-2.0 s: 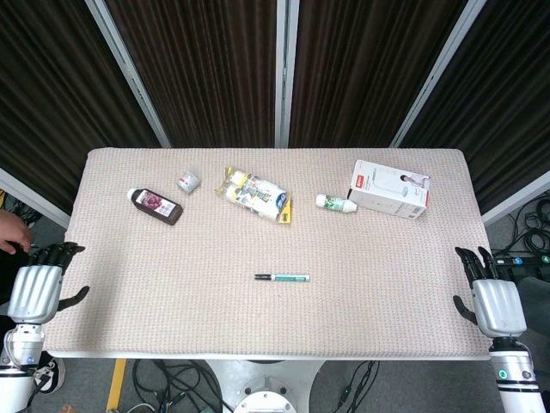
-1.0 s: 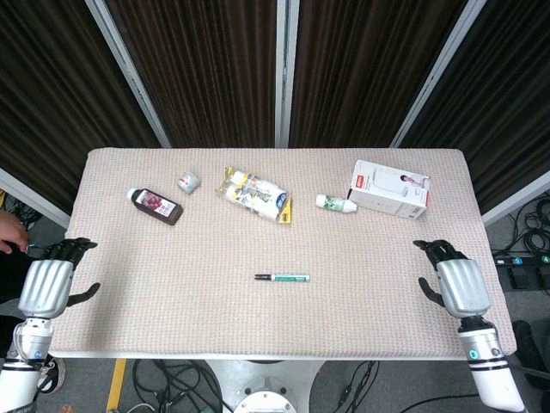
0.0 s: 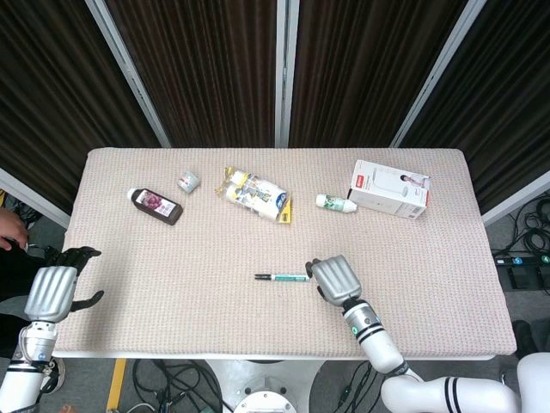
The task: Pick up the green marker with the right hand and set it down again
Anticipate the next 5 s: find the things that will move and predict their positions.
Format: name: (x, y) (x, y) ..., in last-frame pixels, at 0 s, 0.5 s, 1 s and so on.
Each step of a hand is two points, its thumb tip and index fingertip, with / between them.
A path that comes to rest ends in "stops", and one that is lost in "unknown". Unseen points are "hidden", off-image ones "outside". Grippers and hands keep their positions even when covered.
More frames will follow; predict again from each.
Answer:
green marker: (284, 278) (284, 278) (284, 278) (284, 278) (284, 278) (287, 279) (299, 263) (305, 240) (299, 225) (283, 219) (266, 219)
black marker cap: (263, 277) (263, 277) (263, 277) (262, 276) (262, 277) (265, 281) (276, 265) (281, 243) (274, 224) (257, 219) (239, 219)
left robot hand: (103, 292)/(101, 253) (101, 293)/(100, 255) (99, 295)/(98, 256) (98, 297)/(97, 258) (98, 298)/(97, 260) (99, 299)/(98, 261) (106, 291)/(104, 253) (129, 264)/(128, 225) (174, 239)/(172, 207) (192, 233)/(193, 205) (207, 223)/(208, 200)
right robot hand: (318, 287)/(309, 276) (308, 284)/(300, 272) (303, 282)/(295, 271) (301, 281)/(294, 272) (300, 281)/(294, 273) (301, 281)/(295, 273) (313, 266)/(308, 257) (320, 244)/(315, 234) (314, 229)/(310, 220) (297, 224)/(292, 214) (278, 223)/(274, 213)
human hand: (23, 246)/(10, 250) (23, 247)/(10, 251) (21, 248)/(8, 251) (22, 246)/(10, 249) (23, 247)/(11, 249) (22, 245)/(9, 248) (22, 243)/(9, 246) (24, 241)/(12, 244) (22, 243)/(10, 245) (19, 231)/(9, 235) (30, 262)/(30, 273)

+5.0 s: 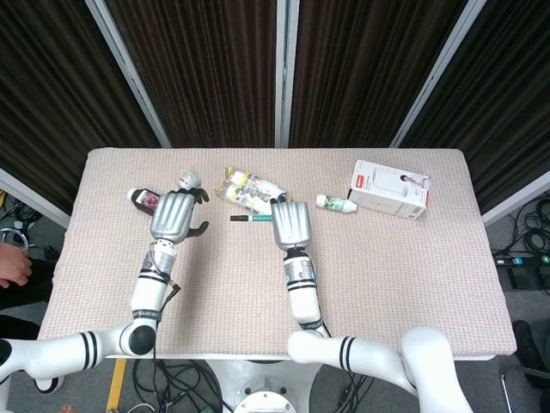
green marker: (266, 219) (260, 219) (256, 219) (253, 219) (250, 221) (250, 222) (249, 222) (252, 221) (266, 222) (286, 231) (301, 253)
black marker cap: (239, 219) (234, 219) (230, 218) (227, 219) (225, 221) (224, 222) (223, 222) (222, 221) (214, 224) (201, 237) (195, 252)
left robot hand: (207, 223)/(208, 200) (211, 226)/(211, 206) (217, 229)/(215, 210) (220, 229)/(218, 211) (222, 229)/(221, 212) (221, 226)/(223, 217) (221, 225)/(223, 219) (217, 224)/(219, 218) (207, 227)/(208, 222) (194, 241)/(195, 235) (189, 257)/(187, 248)
right robot hand: (278, 223)/(274, 213) (272, 223)/(267, 213) (269, 223)/(265, 213) (267, 224)/(262, 214) (265, 225)/(260, 216) (264, 226)/(259, 216) (263, 226)/(258, 217) (266, 226)/(261, 216) (281, 227)/(276, 217) (303, 236)/(298, 226) (317, 257)/(311, 245)
human hand: (30, 262)/(30, 273) (16, 279)/(16, 289) (28, 244)/(31, 262) (16, 273)/(16, 285) (21, 253)/(23, 263) (22, 252)/(24, 262) (22, 259)/(24, 269) stops

